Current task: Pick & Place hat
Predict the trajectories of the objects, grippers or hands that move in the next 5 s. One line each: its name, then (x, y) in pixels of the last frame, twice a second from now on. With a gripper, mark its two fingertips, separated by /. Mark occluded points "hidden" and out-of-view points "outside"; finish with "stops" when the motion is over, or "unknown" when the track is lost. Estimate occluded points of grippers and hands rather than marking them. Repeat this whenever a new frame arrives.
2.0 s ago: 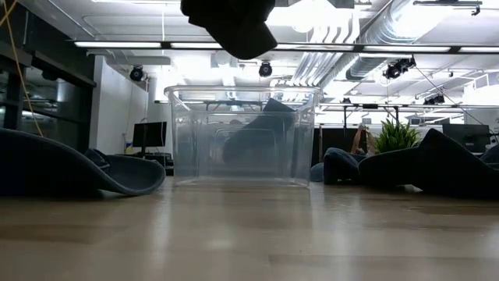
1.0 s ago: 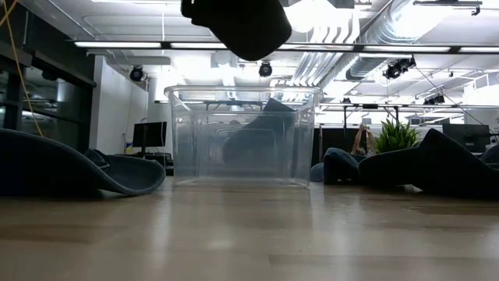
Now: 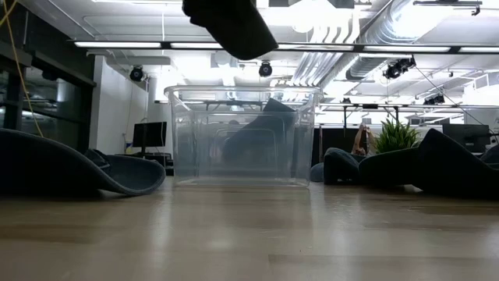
dark blue baseball cap: (230, 14) (237, 18) (238, 17) (239, 14) (239, 17) (241, 18) (242, 18) (234, 25) (221, 27) (255, 65) (241, 68)
robot's right gripper: outside outside outside outside outside outside outside outside outside (248, 19)/(248, 19) (255, 26)/(255, 26)

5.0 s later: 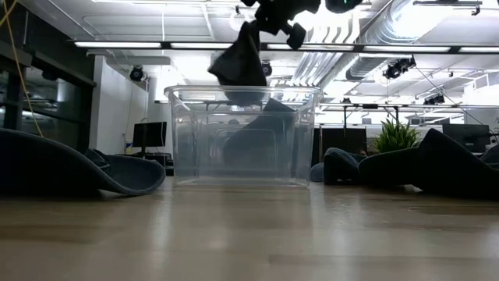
dark blue baseball cap: (241, 68) (261, 79) (264, 87) (249, 93) (238, 107) (236, 114) stops
robot's left gripper: outside outside outside outside (209, 0)/outside (209, 3)/outside (208, 3)/outside (208, 3)/outside (207, 7)/outside (215, 43)/(225, 33) (222, 58)/(232, 48)
robot's right gripper: (255, 26)/(255, 26) (278, 31)/(278, 31) (273, 44)/(273, 44) (254, 44)/(254, 44) (245, 60)/(245, 60) (239, 67)/(241, 72) (233, 56)/(241, 67) (245, 37)/(256, 46) (255, 30)/(264, 38) (270, 40)/(277, 49) (328, 28)/(326, 43)

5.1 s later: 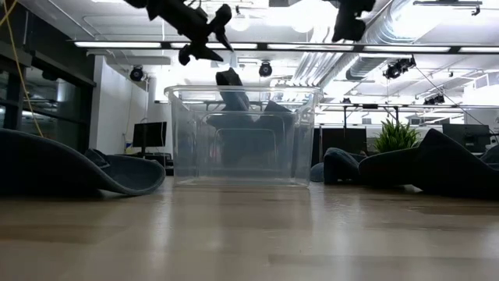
dark blue baseball cap: (235, 117) (235, 117) (235, 117) (237, 119) (240, 114) (243, 106) (245, 101) (244, 109) (243, 116) (244, 123) (249, 127)
robot's left gripper: (223, 59)/(232, 50) (228, 68)/(239, 61) (221, 78)/(233, 74) (226, 86)/(238, 81) (236, 87)/(240, 84) (253, 66)/(253, 66) (246, 60)/(246, 60) (243, 54)/(243, 54) (248, 71)/(248, 71) (259, 89)/(259, 89) (270, 98)/(270, 98)
robot's right gripper: (337, 23)/(334, 40) (359, 13)/(354, 30) (371, 12)/(365, 28) (373, 13)/(366, 29) (373, 13)/(366, 29) (373, 13)/(365, 29) (370, 13)/(363, 28) (367, 12)/(363, 29) (360, 19)/(359, 33) stops

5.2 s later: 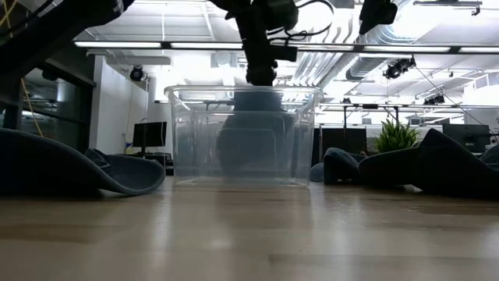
dark blue baseball cap: (251, 129) (251, 131) (251, 133) (250, 136) (249, 140) stops
robot's left gripper: (270, 104)/(270, 104) (276, 105)/(276, 107) (271, 93)/(274, 99) (273, 77)/(280, 81) (273, 66)/(283, 64) (265, 60)/(272, 53) (254, 50)/(260, 42) (240, 38)/(243, 28) (224, 27)/(226, 16) (220, 23)/(223, 11) (218, 25)/(220, 12)
robot's right gripper: (360, 21)/(360, 34) (360, 21)/(360, 34) (360, 21)/(360, 34) (359, 31)/(361, 40) (360, 75)/(364, 84) (391, 83)/(394, 100) (394, 87)/(399, 106) (399, 119)/(410, 133) (403, 124)/(418, 136) (379, 112)/(388, 122) (394, 140)/(400, 135)

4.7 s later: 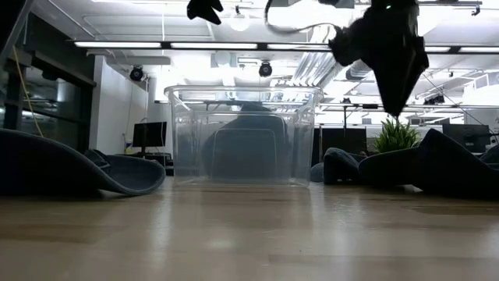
dark blue baseball cap: (438, 166) (438, 166) (438, 166) (438, 166) (438, 162) (438, 158) (433, 143) (424, 121) (416, 113) (401, 95) (366, 65)
robot's left gripper: (219, 24)/(222, 12) (218, 24)/(221, 12) (218, 24)/(221, 12) (218, 24)/(221, 12) (219, 24)/(222, 12) (220, 24)/(222, 11) (220, 24)/(222, 11) (219, 24)/(221, 14) (208, 27)/(210, 15) stops
robot's right gripper: (391, 116)/(397, 118) (393, 142)/(401, 134) (420, 163)/(431, 149) (432, 167)/(446, 154) (432, 164)/(439, 158) (437, 160)/(437, 160) (436, 118)/(436, 117) (411, 96)/(411, 96) (405, 95)/(405, 95) (392, 65)/(393, 65) (367, 50)/(368, 50)

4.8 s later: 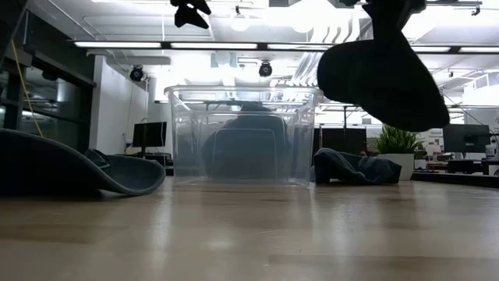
dark blue baseball cap: (385, 81) (338, 41) (307, 52) (287, 65) (278, 81) (270, 98) (262, 102) (254, 104) (250, 117) (248, 137) (247, 156)
robot's left gripper: (207, 28)/(210, 15) (205, 30)/(209, 17) (199, 37)/(206, 27) (184, 23)/(190, 12) (171, 3)/outside (170, 2)/outside (168, 3)/outside (164, 6)/outside (163, 7)/outside (163, 6)/outside outside
robot's right gripper: (382, 58)/(383, 58) (345, 25)/(345, 25) (317, 38)/(317, 38) (300, 46)/(300, 46) (294, 68)/(293, 67) (292, 89)/(291, 89) (274, 92)/(273, 92) (277, 92)/(272, 92) (293, 87)/(281, 88) (299, 29)/(292, 35) outside

